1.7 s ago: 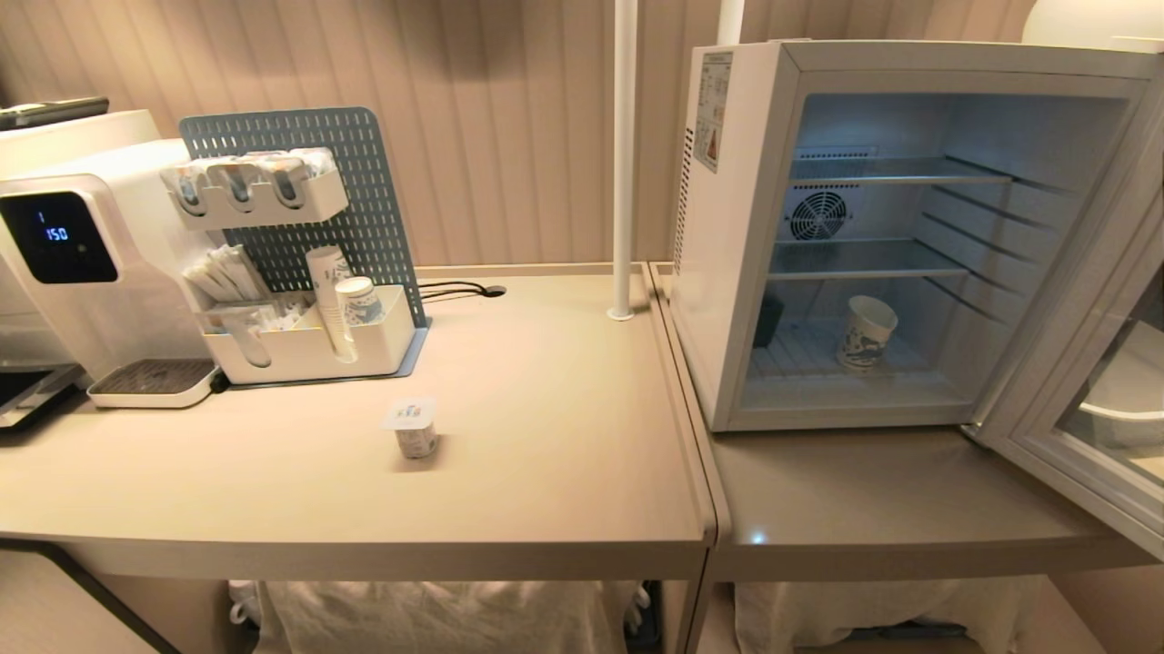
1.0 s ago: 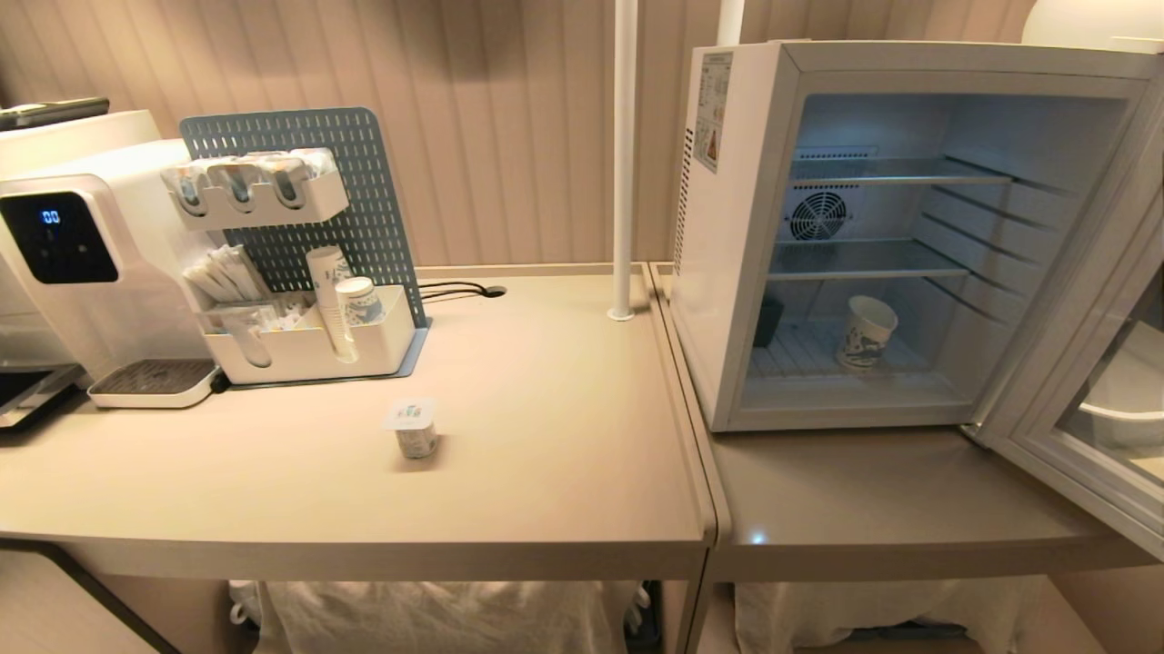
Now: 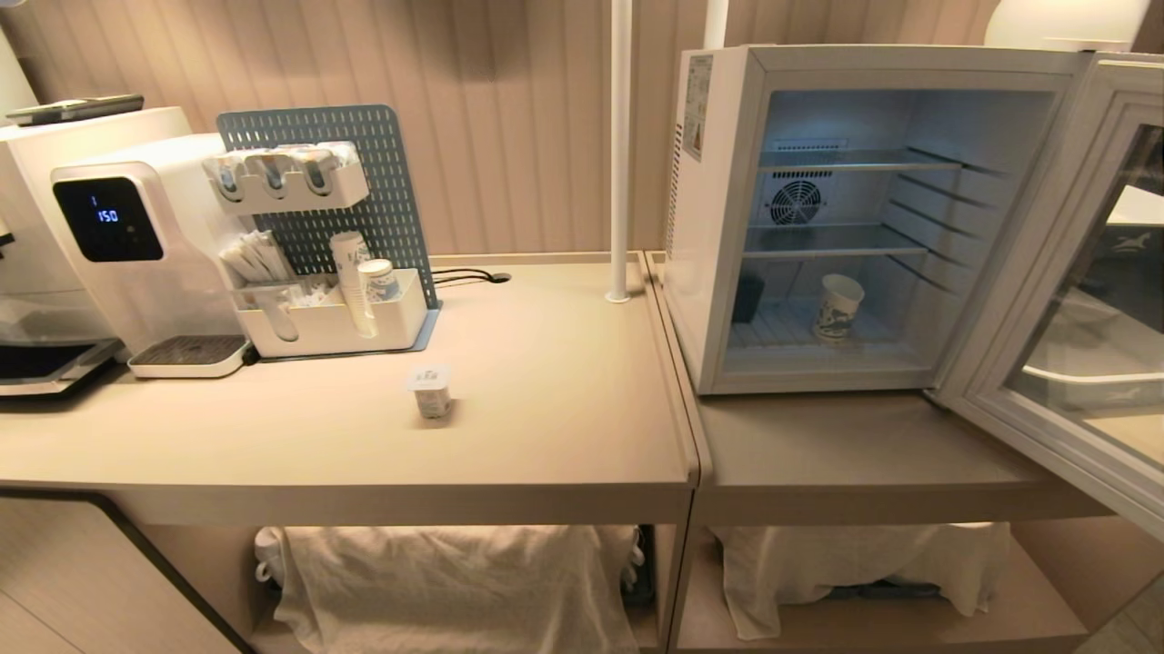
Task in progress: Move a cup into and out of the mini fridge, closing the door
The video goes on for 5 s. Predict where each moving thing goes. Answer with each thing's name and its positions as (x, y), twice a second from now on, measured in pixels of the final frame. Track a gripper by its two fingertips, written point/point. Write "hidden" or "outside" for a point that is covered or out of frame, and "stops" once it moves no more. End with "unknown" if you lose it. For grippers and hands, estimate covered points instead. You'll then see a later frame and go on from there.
small white yogurt cup: (431, 392) (469, 392) (531, 390) (600, 387) (669, 385) (732, 384) (745, 395) (753, 412) stops
glass mini fridge door: (1106, 294) (1124, 306) (1139, 336) (1150, 362) (1159, 381) hidden hidden hidden hidden hidden hidden
robot's right gripper: outside outside outside outside outside outside outside outside outside (966, 455)/(967, 454) (861, 456)/(863, 454)

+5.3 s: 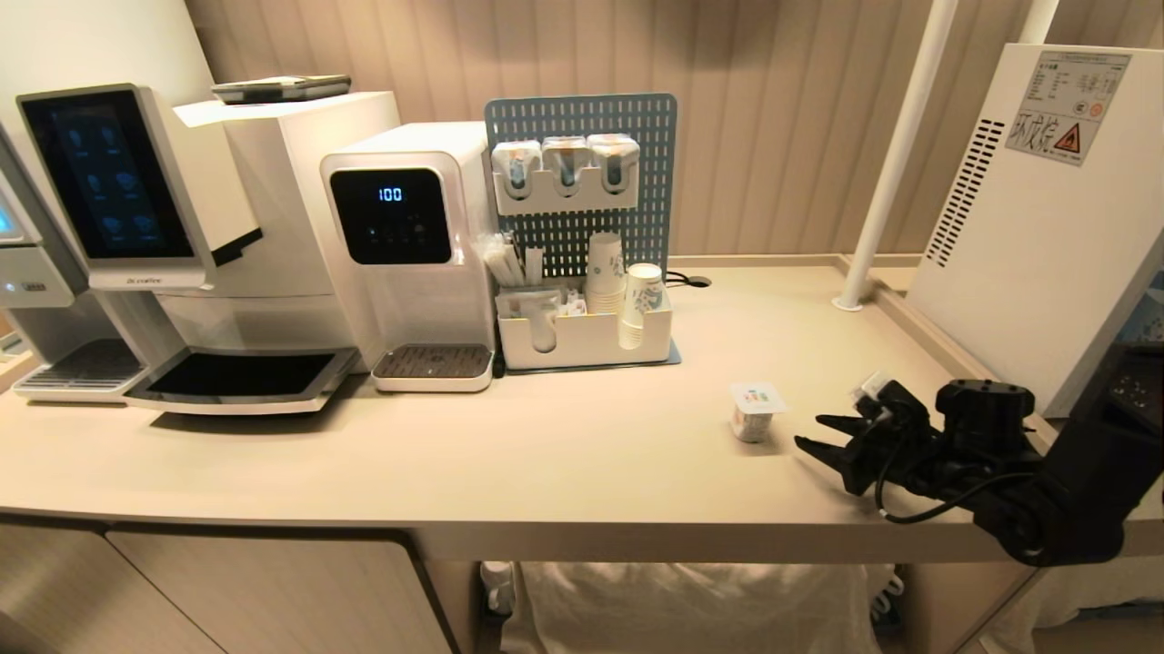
small white yogurt cup: (753, 412) (751, 411) (749, 408) (747, 406) (746, 405) (747, 404) (747, 404) (782, 401) (964, 405) (1097, 409) hidden
robot's right gripper: (799, 452)/(821, 431) (767, 452)/(802, 421) (764, 435)/(806, 404) (766, 443)/(810, 409) (746, 436)/(791, 401) (724, 432)/(768, 397) (723, 420)/(752, 398) (751, 421)/(770, 407) (858, 402)/(885, 387) outside outside

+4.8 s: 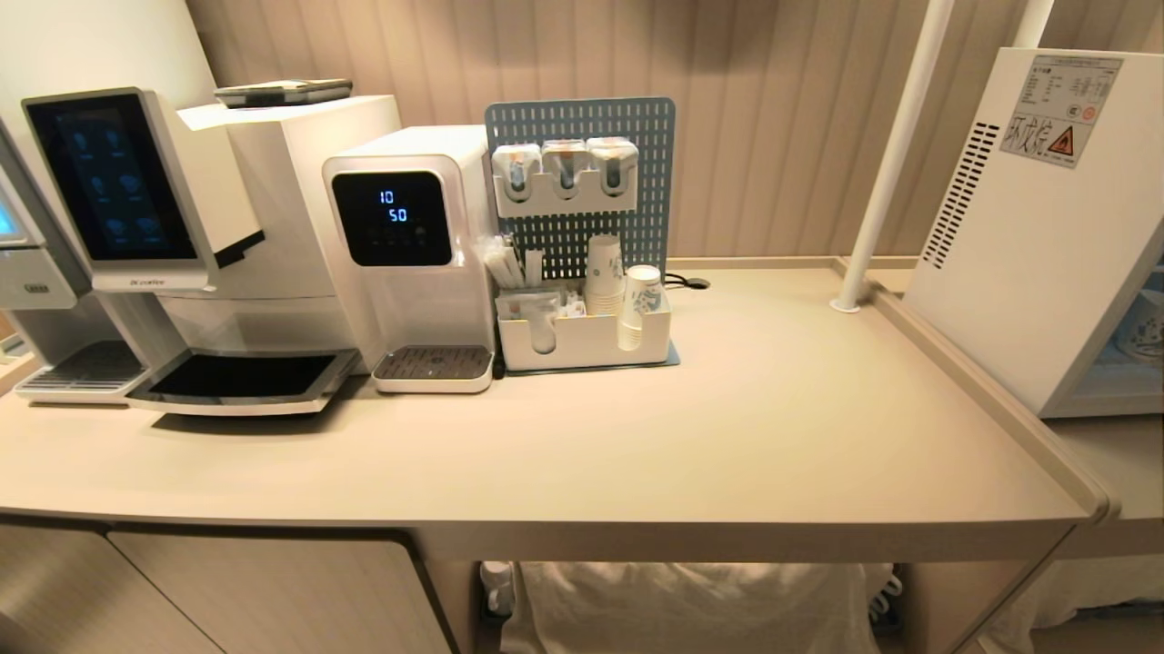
small white yogurt cup: hidden hidden hidden hidden hidden hidden hidden hidden hidden (1036, 471) (888, 429)
glass mini fridge door: hidden hidden hidden hidden (1151, 403) (1146, 386) (1140, 366) (1137, 355) stops
robot's right gripper: outside outside outside outside outside outside outside outside outside (971, 485)/(1007, 474) (856, 437)/(886, 431)

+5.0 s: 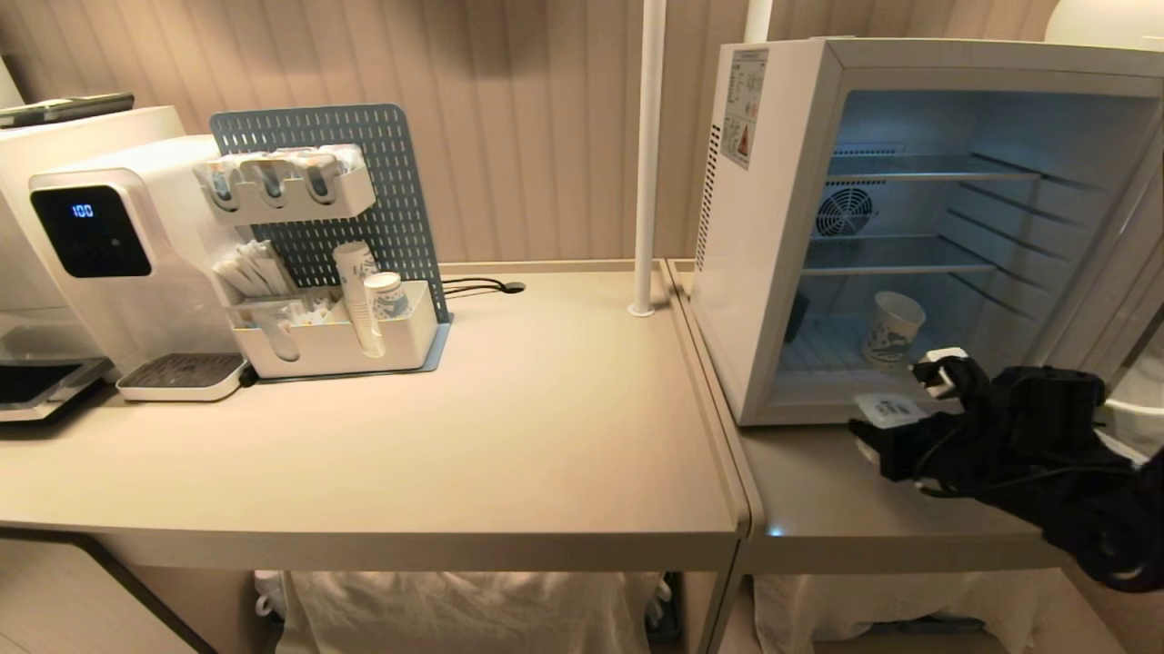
small white yogurt cup: (888, 429) (867, 396) (854, 376) (838, 359) (832, 352) stops
robot's right gripper: (856, 437)/(886, 431) (839, 406)/(869, 402) (835, 381)/(865, 379) (819, 373)/(847, 372) (804, 377)/(829, 376) (801, 379)/(839, 377) (812, 391)/(867, 387) (863, 394)/(920, 391) (1048, 393)/(1050, 393) outside outside

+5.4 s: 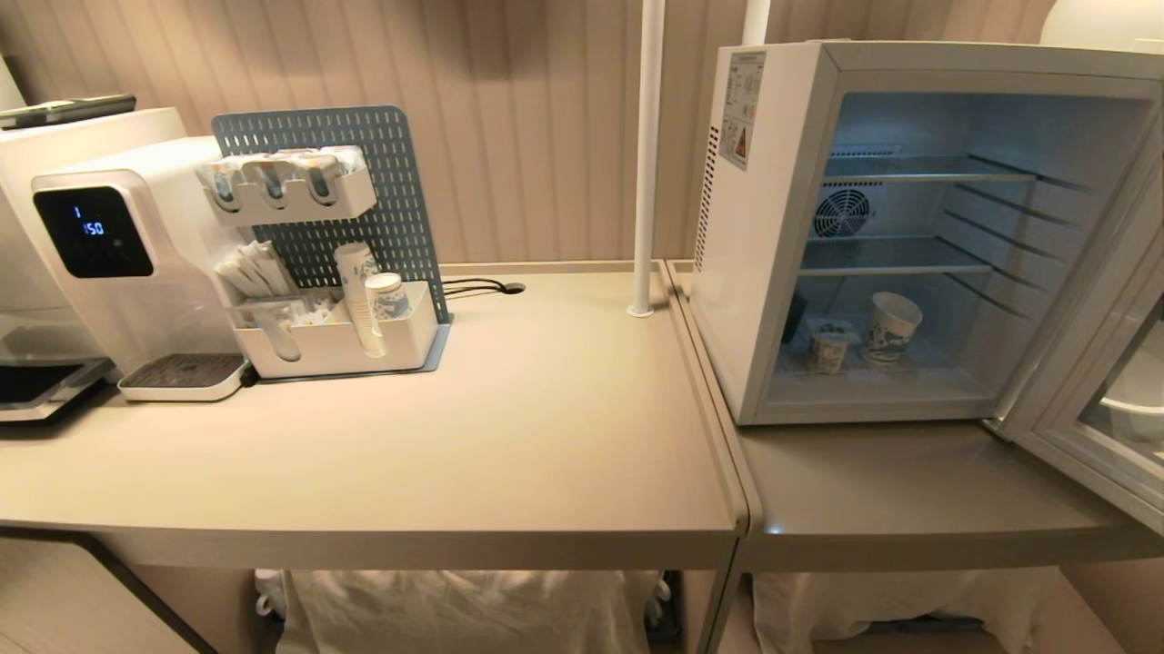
small white yogurt cup: (829, 347) (825, 335) (782, 334) (717, 336) (651, 337) (586, 340) (549, 338) stops
glass mini fridge door: (1137, 354) (1132, 332) (1113, 315) (1062, 312) (1008, 315) (950, 321) (919, 327) stops

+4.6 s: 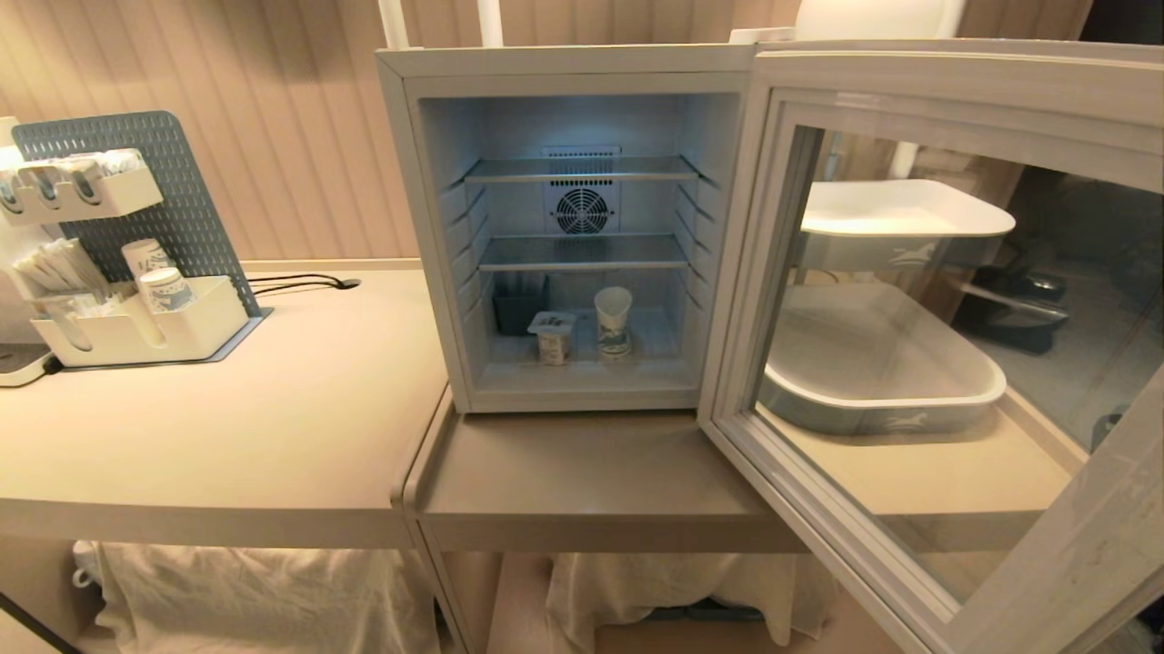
glass mini fridge door: (920, 327) (920, 327) (920, 327) (920, 327) (902, 335) (878, 345) (855, 354) (777, 345) (700, 336) (624, 324) (575, 282)
robot's right gripper: outside outside outside outside outside outside outside (1059, 326)/(1057, 327) (848, 418)/(849, 418) (718, 412)/(720, 412) (627, 350)/(629, 350)

